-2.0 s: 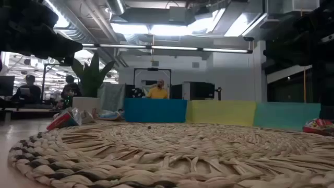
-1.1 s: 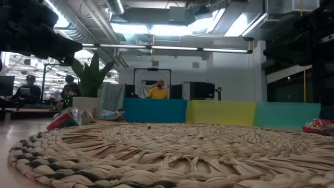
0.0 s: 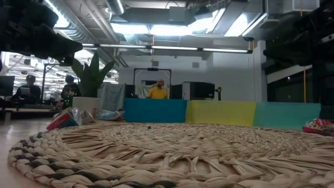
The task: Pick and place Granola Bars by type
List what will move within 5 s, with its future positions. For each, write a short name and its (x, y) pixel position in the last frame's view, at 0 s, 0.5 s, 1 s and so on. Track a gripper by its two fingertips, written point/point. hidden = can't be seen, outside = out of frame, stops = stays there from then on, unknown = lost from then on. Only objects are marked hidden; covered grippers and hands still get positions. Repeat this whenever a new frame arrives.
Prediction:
robot's left gripper: (82, 48)/(82, 48) (82, 48)/(82, 48) (82, 48)/(82, 48) (82, 48)/(82, 48) (95, 35)/(95, 35) (93, 35)/(93, 35) (94, 35)/(94, 35) (95, 40)/(95, 40) (94, 26)/(94, 23) (97, 7)/(99, 2) (94, 24)/(92, 21)
robot's right gripper: (267, 51)/(265, 52) (267, 51)/(265, 52) (267, 51)/(265, 52) (267, 49)/(265, 50) (265, 31)/(263, 32) (263, 30)/(262, 32) (263, 27)/(262, 29) (263, 23)/(261, 25) (264, 18)/(263, 20) stops

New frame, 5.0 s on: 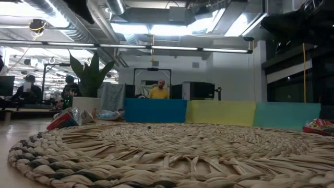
silver-wrapped granola bar: (83, 117) (83, 117) (83, 117) (83, 117) (83, 117) (84, 108) (93, 71) (102, 35) (112, 7) (128, 15) (143, 33)
robot's left gripper: (94, 24)/(92, 21) (80, 44)/(72, 40) (73, 75)/(61, 70) (85, 99)/(69, 98) (86, 118)/(68, 118) (80, 121)/(70, 122) (80, 116)/(79, 117) (104, 68)/(103, 68) outside (138, 8)/(138, 7) (163, 7)/(164, 6)

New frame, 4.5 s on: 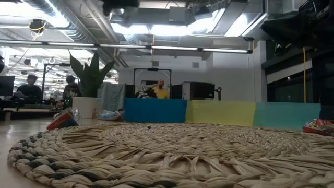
silver-wrapped granola bar: (128, 15) (143, 33) (158, 52) (169, 72) (168, 98) hidden hidden hidden hidden hidden hidden
robot's left gripper: (138, 8)/(138, 7) (163, 7)/(164, 6) (170, 40)/(170, 40) (173, 75)/(174, 75) (165, 104)/(166, 104) (162, 111)/(163, 111) (161, 112)/(163, 112) (160, 111)/(163, 111) (162, 91)/(166, 90) (159, 44)/(163, 40) (144, 35)/(146, 30)

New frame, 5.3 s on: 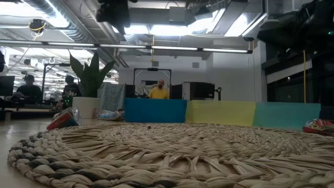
red-wrapped granola bar: (64, 120) (64, 120) (64, 120) (61, 120) (58, 120) (57, 120) (64, 119) (96, 85) (129, 21) (144, 7) hidden
robot's left gripper: (124, 34)/(127, 29) (101, 41)/(111, 37) (70, 67)/(82, 64) (57, 99)/(75, 96) (65, 115)/(82, 113) (65, 123)/(73, 123) (76, 119)/(79, 119) (108, 88)/(110, 88) (139, 22)/(140, 20) outside outside
robot's right gripper: (259, 33)/(258, 35) (258, 36)/(257, 37) (259, 33)/(258, 35) (259, 36)/(258, 38) (258, 42)/(257, 43) (258, 42)/(257, 43) (258, 42)/(257, 43) (259, 34)/(258, 36) (261, 25)/(260, 28) (265, 15)/(263, 19) outside/(254, 7)

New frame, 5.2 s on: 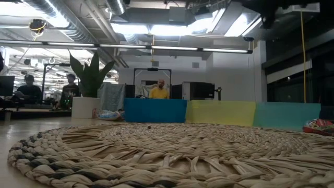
red-wrapped granola bar: hidden hidden hidden hidden hidden hidden hidden (218, 3) (239, 10) (255, 32) hidden
robot's left gripper: outside outside outside outside outside outside outside outside outside outside (166, 12)/(172, 6)
robot's right gripper: outside/(243, 2) outside outside outside outside outside outside outside (236, 14)/(236, 15) (255, 44)/(255, 44) (257, 68)/(258, 69)

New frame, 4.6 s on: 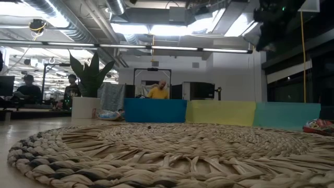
robot's left gripper: outside (163, 18)/(168, 13) (156, 32)/(160, 30) (157, 35)/(160, 32) (157, 35)/(160, 32) (157, 35)/(160, 32) (159, 34)/(161, 31) stops
robot's right gripper: (258, 50)/(259, 50) (256, 74)/(257, 74) (258, 92)/(259, 92) (261, 110)/(262, 110) (260, 111)/(262, 111) (259, 110)/(264, 111) (266, 96)/(272, 99) (284, 75)/(285, 80) (293, 37)/(283, 45) (306, 6)/(287, 16) (324, 16)/(299, 26)

